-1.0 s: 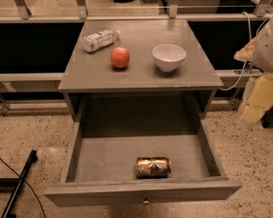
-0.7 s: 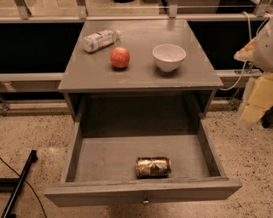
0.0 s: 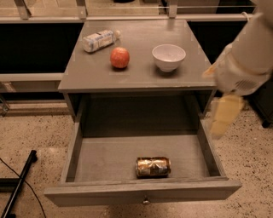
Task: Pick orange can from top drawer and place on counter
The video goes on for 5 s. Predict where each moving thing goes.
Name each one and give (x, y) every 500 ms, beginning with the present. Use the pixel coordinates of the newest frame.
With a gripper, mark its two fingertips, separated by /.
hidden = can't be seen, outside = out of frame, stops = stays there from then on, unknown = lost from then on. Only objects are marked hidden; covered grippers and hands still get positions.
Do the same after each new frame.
orange can: (154, 167) (154, 167) (154, 167) (154, 167) (154, 167) (153, 167) (152, 167) (152, 168) (151, 168) (155, 151) (158, 126)
robot gripper: (215, 136)/(203, 75) (191, 158)/(179, 101) (184, 163)/(171, 108) (173, 157)/(167, 124) (168, 159)/(164, 134) (165, 165)/(161, 140) (161, 170)/(156, 147) (157, 176)/(151, 154) (154, 178)/(149, 157) (159, 163)/(153, 140) (162, 140)/(156, 114)

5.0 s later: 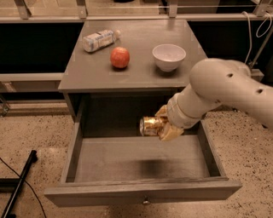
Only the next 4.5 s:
orange can: (158, 126) (156, 89) (143, 69) (130, 65) (128, 72) (132, 72) (135, 72) stops
robot gripper: (162, 140)/(156, 114) (160, 103)/(154, 76) (147, 83)/(142, 57) (135, 77)/(130, 54) (133, 83)/(129, 61) (137, 86)/(133, 60) (144, 93)/(136, 53) (146, 92)/(138, 51) (153, 89)/(144, 44) (166, 83)/(155, 34)

